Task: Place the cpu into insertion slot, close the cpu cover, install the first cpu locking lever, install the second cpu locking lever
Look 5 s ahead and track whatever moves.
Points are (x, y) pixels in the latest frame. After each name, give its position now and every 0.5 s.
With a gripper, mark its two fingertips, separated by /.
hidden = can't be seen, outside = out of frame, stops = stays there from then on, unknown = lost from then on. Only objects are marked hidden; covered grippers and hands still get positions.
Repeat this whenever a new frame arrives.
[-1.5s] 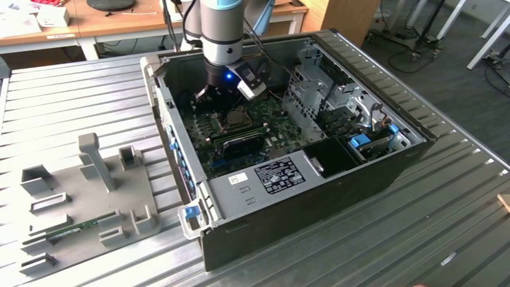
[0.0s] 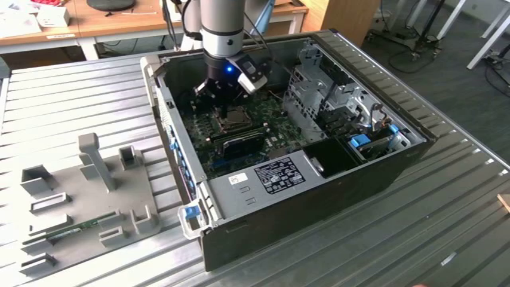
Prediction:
gripper: (225, 115)/(224, 115) (225, 114)/(225, 114) (227, 113)/(227, 113) (232, 112)/(232, 112) (235, 111)/(234, 111) (235, 111)/(234, 111) stops

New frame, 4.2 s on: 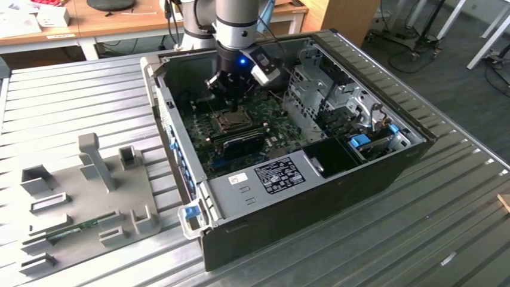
gripper: (234, 109)/(234, 109) (234, 107)/(234, 107) (234, 107)/(234, 107) (234, 107)/(234, 107) (234, 106)/(234, 106) (235, 104)/(234, 104) (235, 102)/(234, 102) (234, 102)/(234, 102) (231, 103)/(231, 103) (226, 104)/(226, 104) (222, 106)/(222, 106)

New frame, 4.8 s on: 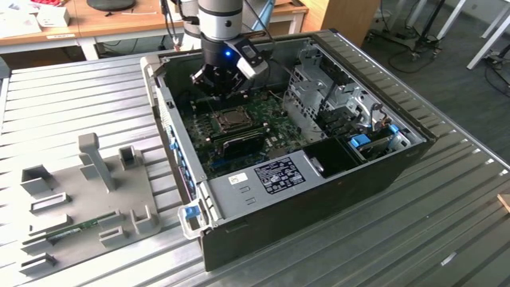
gripper: (223, 105)/(223, 105) (220, 107)/(220, 107) (217, 108)/(217, 108) (215, 109)/(214, 109) (212, 110)/(212, 110) (210, 108)/(210, 108) (209, 105)/(209, 105) stops

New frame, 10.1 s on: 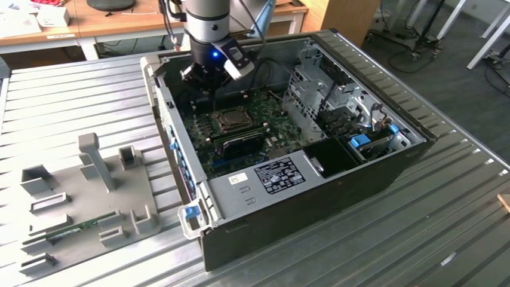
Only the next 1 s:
metal cpu locking lever: (215, 102) (222, 102) (226, 101)

